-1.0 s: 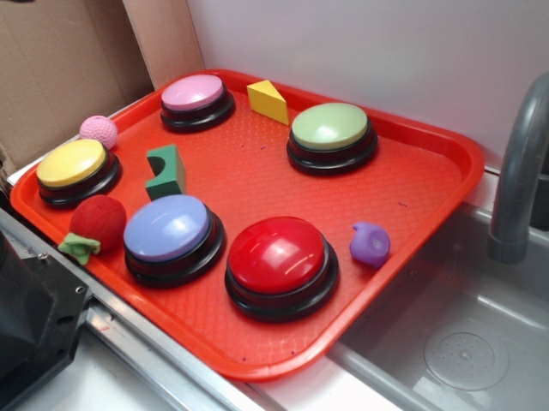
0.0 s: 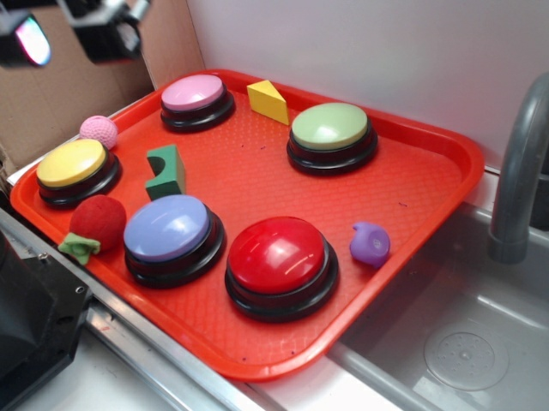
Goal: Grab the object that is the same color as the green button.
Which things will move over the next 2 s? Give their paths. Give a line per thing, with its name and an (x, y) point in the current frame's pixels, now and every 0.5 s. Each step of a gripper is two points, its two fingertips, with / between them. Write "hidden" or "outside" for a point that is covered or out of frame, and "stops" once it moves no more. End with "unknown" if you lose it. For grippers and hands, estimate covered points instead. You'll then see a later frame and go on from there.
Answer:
robot's right gripper: (48, 67)/(120, 61) (116, 133)/(185, 117) (150, 163)/(211, 148) (172, 184)/(227, 169) (183, 175)/(214, 167)

